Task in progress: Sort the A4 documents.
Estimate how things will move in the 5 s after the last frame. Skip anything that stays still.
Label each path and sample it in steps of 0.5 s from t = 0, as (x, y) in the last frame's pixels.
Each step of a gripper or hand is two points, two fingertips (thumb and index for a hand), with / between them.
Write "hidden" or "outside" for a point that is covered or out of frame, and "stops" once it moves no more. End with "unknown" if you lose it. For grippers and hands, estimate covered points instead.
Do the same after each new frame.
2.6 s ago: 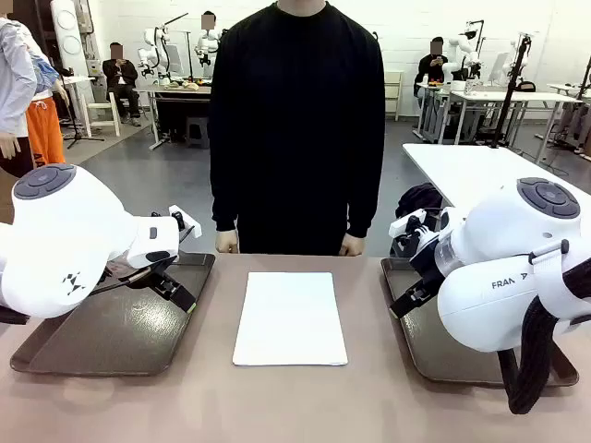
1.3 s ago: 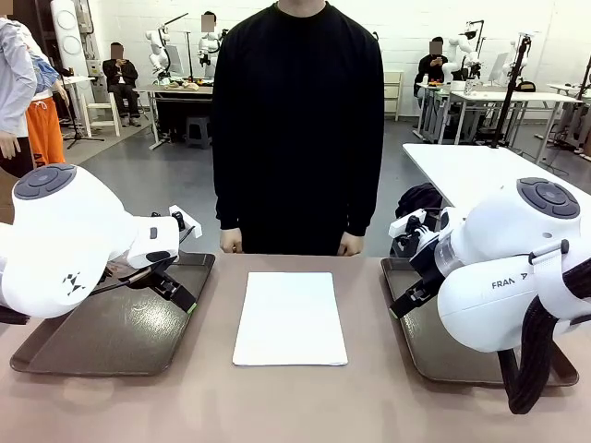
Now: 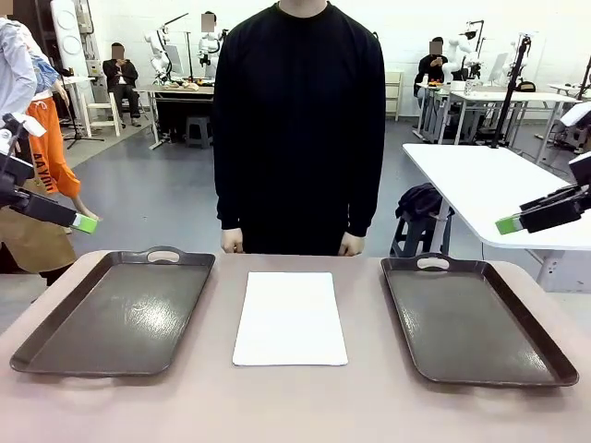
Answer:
white A4 sheet: (290, 317) (290, 317) (290, 317) (290, 317) (289, 318) (283, 295) (276, 248) (276, 232) (269, 231) (264, 237) (265, 241)
hand on the left: (241, 253)/(235, 252) (241, 253)/(235, 252) (241, 253)/(235, 252) (247, 245)/(241, 249) (258, 253)/(247, 258) (257, 258)/(250, 254) (248, 219)/(255, 216) (246, 212)/(243, 217) (239, 214)/(234, 219) stops
hand on the right: (340, 255)/(347, 255) (340, 255)/(347, 255) (340, 255)/(347, 255) (335, 244)/(342, 245) (320, 231)/(324, 235) (311, 226)/(310, 235) (310, 215)/(312, 224) (307, 216)/(314, 220) (375, 233)/(395, 242) (422, 246)/(451, 258) (427, 246)/(456, 258)
robot's left gripper: (93, 227)/(70, 217) (97, 236)/(77, 225) (97, 245)/(79, 235) stops
robot's right gripper: (524, 212)/(501, 226) (522, 227)/(499, 237) (516, 236)/(493, 246) stops

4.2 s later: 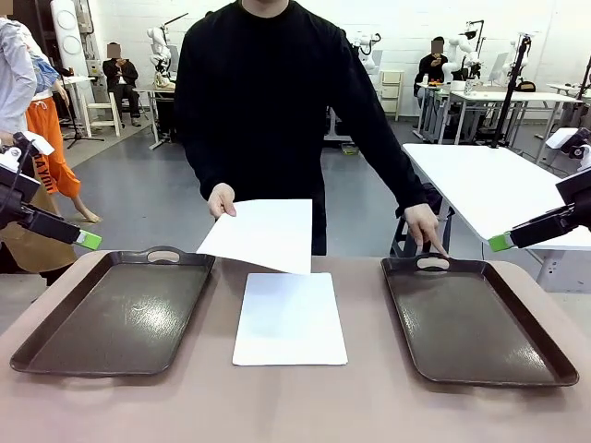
white A4 sheet: (264, 233) (264, 240) (266, 239) (269, 232) (274, 228) (279, 226) (281, 227) (279, 228) (278, 228) (279, 229) (276, 233)
hand on the left: (235, 215)/(229, 220) (239, 217)/(233, 221) (242, 215)/(236, 219) (244, 211)/(238, 216) (247, 208)/(241, 213) (252, 208)/(246, 213) (253, 209)/(246, 213) (251, 209)/(245, 214) (249, 209)/(244, 214) stops
robot's right gripper: (517, 234)/(494, 244) (517, 234)/(494, 244) (511, 236)/(488, 245) (423, 222)/(408, 208) (363, 255)/(352, 232) (342, 248)/(335, 221) (319, 246)/(318, 216) (310, 244)/(309, 213) (306, 239)/(304, 222) (301, 228)/(301, 227) (301, 228)/(301, 228)

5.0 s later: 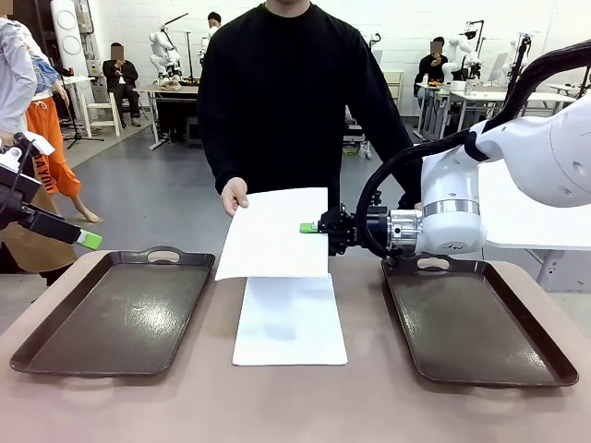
white A4 sheet: (276, 233) (290, 247) (298, 256) (308, 255) (361, 244) (403, 247) (429, 271) (450, 294) (460, 298) (448, 300) (459, 307)
hand on the left: (247, 207)/(240, 214) (237, 232)/(231, 237) (233, 249)/(227, 251) stops
robot's right gripper: (301, 228)/(301, 228) (301, 228)/(301, 228) (301, 228)/(301, 228) (301, 228)/(301, 228) (350, 222)/(350, 222) (417, 224)/(417, 224) (439, 252)/(439, 251) (459, 274)/(459, 274) (469, 277)/(469, 276) (459, 284)/(459, 283) (475, 300)/(475, 299)

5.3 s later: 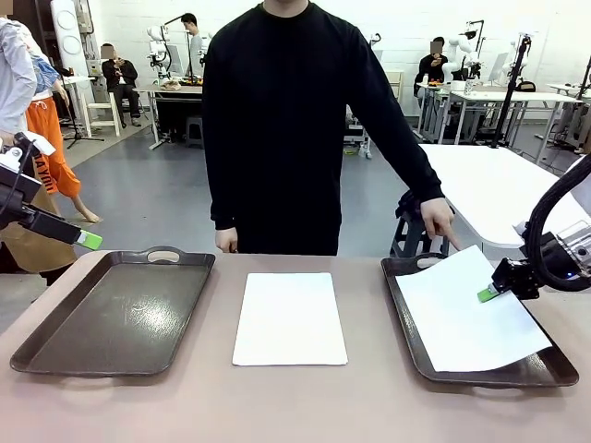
hand on the right: (431, 238)/(461, 250) (398, 239)/(419, 248) (365, 239)/(376, 246) (338, 240)/(343, 245) stops
robot's right gripper: (481, 300)/(481, 299) (477, 303)/(474, 300) (491, 303)/(476, 291) (511, 303)/(483, 288) (512, 301)/(484, 286) (512, 301)/(484, 286) (512, 301)/(484, 286) (513, 299)/(486, 285) (533, 241)/(516, 249) (522, 224)/(521, 238) (527, 221)/(531, 232)

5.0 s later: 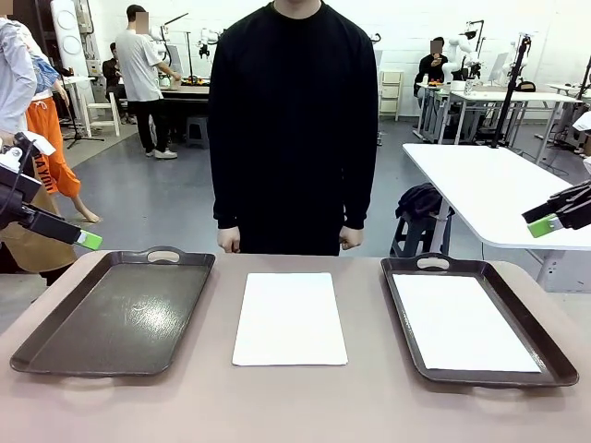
white A4 sheet: (290, 317) (290, 317) (282, 315) (273, 313) (272, 290) (273, 261) (272, 249) stops
hand on the left: (237, 251)/(231, 252) (237, 251)/(231, 252) (243, 263)/(232, 263) (249, 275)/(233, 275) (247, 259)/(241, 254) (242, 235)/(249, 226) (241, 224)/(255, 215) (243, 223)/(257, 215) (245, 222)/(260, 214) (245, 221)/(262, 214) (249, 220)/(265, 213)
hand on the right: (339, 242)/(344, 248) (340, 243)/(344, 248) (328, 238)/(333, 243) (316, 233)/(322, 238) (308, 229)/(314, 234) (300, 226)/(308, 230) (324, 229)/(337, 233) (368, 235)/(389, 242) (413, 240)/(442, 250) (432, 244)/(464, 256) (435, 246)/(468, 257)
robot's right gripper: (527, 221)/(531, 232) (528, 223)/(532, 234) (528, 223)/(532, 234) (528, 223)/(532, 234) (528, 223)/(532, 234) (528, 223)/(532, 234) (528, 223)/(532, 234) (528, 223)/(532, 234) (528, 223)/(532, 234) (528, 224)/(532, 234) (491, 237)/(498, 239)

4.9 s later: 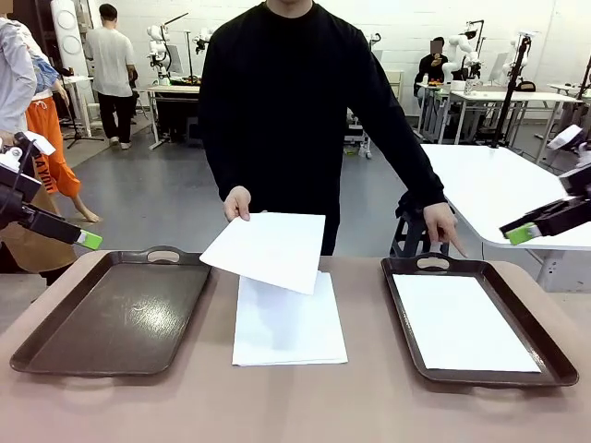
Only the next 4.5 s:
white A4 sheet: (270, 249) (270, 247) (268, 247) (273, 247) (277, 249) (280, 251) (281, 251) (281, 248) (278, 248) (280, 253)
hand on the left: (248, 221)/(265, 213) (249, 220)/(266, 212) (248, 218)/(264, 211) (251, 219)/(267, 211) (254, 220)/(270, 212) (256, 222)/(272, 214) (257, 221)/(272, 214) (256, 219)/(270, 212) (253, 219)/(266, 213) (246, 224)/(253, 228)
robot's right gripper: (505, 235)/(511, 240) (424, 239)/(435, 221) (383, 245)/(392, 215) (353, 271)/(355, 241) (334, 262)/(335, 231) (317, 262)/(318, 231) (311, 255)/(312, 227) (308, 249)/(308, 233) (307, 241)/(307, 241) (306, 242)/(306, 241)

